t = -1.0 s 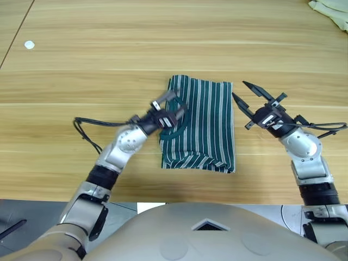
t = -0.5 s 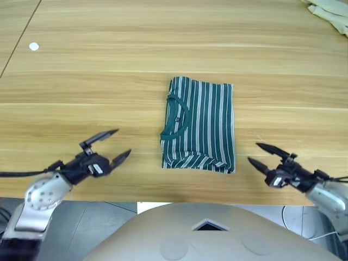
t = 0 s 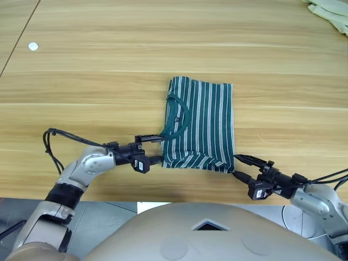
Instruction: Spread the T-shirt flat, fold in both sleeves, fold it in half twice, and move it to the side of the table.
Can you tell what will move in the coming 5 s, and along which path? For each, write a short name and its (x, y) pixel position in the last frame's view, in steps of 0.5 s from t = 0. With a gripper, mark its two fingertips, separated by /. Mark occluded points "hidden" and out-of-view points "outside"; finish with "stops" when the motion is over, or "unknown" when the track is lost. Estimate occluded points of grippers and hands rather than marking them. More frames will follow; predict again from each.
green striped T-shirt: (198, 125) (199, 124) (199, 124) (200, 124) (198, 123) (192, 135) (195, 123) (195, 113) (194, 108) (194, 105) (194, 103)
left gripper: (166, 137)/(165, 158) (167, 143)/(166, 160) (169, 149)/(168, 161) (171, 156)/(170, 163) (171, 155)/(170, 159) (165, 174)/(165, 177) (166, 131)/(165, 134) (164, 100)/(165, 104) (145, 81)/(151, 88) (147, 71)/(155, 83) (195, 71)/(198, 86)
right gripper: (234, 156)/(231, 172) (231, 159)/(230, 171) (229, 162)/(228, 169) (227, 165)/(227, 168) (222, 160)/(222, 163) (228, 169)/(228, 171) (228, 123)/(228, 126) (224, 90)/(224, 93) (222, 77)/(218, 84) (227, 83)/(221, 93) (225, 97)/(221, 106)

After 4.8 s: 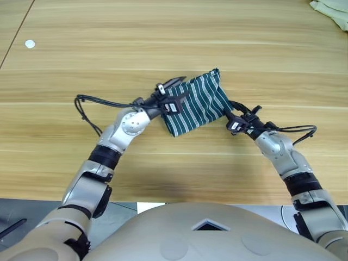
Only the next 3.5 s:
green striped T-shirt: (196, 104) (191, 102) (189, 102) (186, 102) (184, 101) (196, 102) (261, 112) (326, 121)
left gripper: (186, 77)/(189, 92) (209, 62)/(210, 76) (196, 67)/(198, 80) (183, 72)/(185, 83) (140, 52)/(150, 58) (106, 38)/(123, 40) (111, 51)/(128, 52) (117, 64)/(133, 64)
right gripper: (227, 101)/(223, 109) (221, 91)/(216, 101) (219, 92)/(215, 102) (217, 94)/(214, 102) (201, 88)/(195, 96) (195, 81)/(187, 88) (232, 64)/(220, 69) (269, 47)/(252, 50)

